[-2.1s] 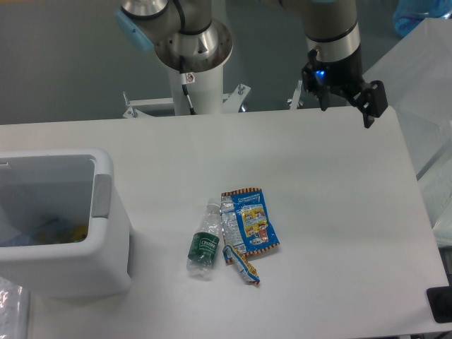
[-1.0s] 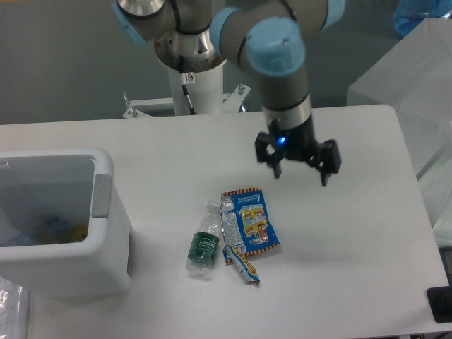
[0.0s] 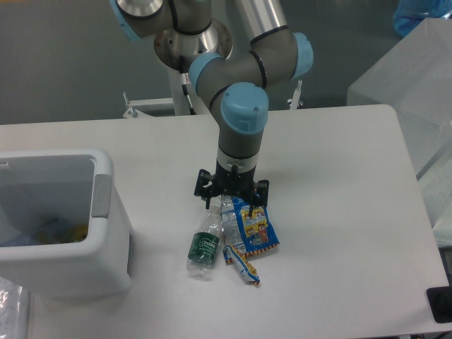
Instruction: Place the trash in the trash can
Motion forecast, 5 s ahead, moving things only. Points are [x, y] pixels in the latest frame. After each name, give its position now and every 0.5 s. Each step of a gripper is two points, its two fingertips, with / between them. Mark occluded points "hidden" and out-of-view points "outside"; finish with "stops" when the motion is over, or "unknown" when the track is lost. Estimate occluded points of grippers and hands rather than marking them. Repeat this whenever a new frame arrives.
clear plastic bottle with green label: [204, 241] [204, 241] [204, 241] [204, 241] [204, 241] [204, 241] [201, 240] [210, 239] [230, 255] [230, 247] [142, 221]
gripper: [248, 213]/[210, 206] [239, 203]/[203, 194] [234, 210]/[199, 199] [231, 210]/[198, 198] [230, 209]/[201, 199] [224, 208]/[206, 202] [224, 208]/[208, 203] [232, 209]/[218, 204] [248, 221]/[230, 216] [261, 212]/[238, 209] [180, 185]/[154, 180]

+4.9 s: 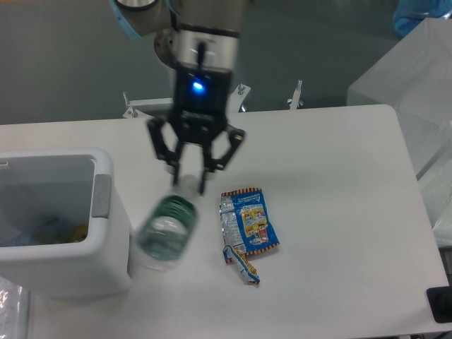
clear plastic bottle with green label: [169, 224] [48, 209] [26, 211] [67, 218] [65, 228] hidden hidden hidden hidden hidden hidden
gripper: [203, 191]/[178, 187] [105, 180]/[79, 172] [72, 187]/[48, 177] [72, 191]/[48, 180] [74, 183]/[32, 163] [194, 176]/[139, 167] [274, 192]/[229, 193] [282, 216]/[243, 221] [277, 239]/[240, 246] [263, 244]/[226, 252] [252, 247]/[216, 254]

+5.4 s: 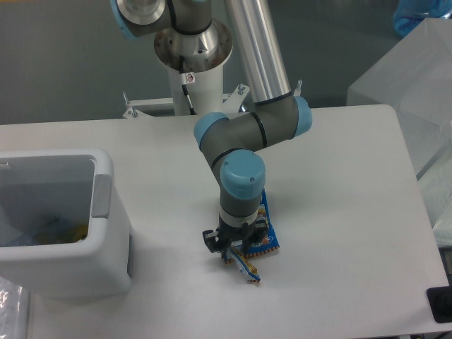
blue foil snack wrapper: [249, 231] [258, 245] [267, 263] [262, 257] [237, 231] [152, 199] [67, 166] [32, 178] [34, 195] [57, 219] [65, 231]
gripper: [244, 250]/[224, 254] [238, 250]/[238, 250] [251, 257]/[251, 257] [250, 260]/[250, 260] [210, 213]/[210, 213] [98, 138]/[98, 138] [12, 122]/[11, 122] outside outside [41, 175]/outside [130, 180]/[65, 174]

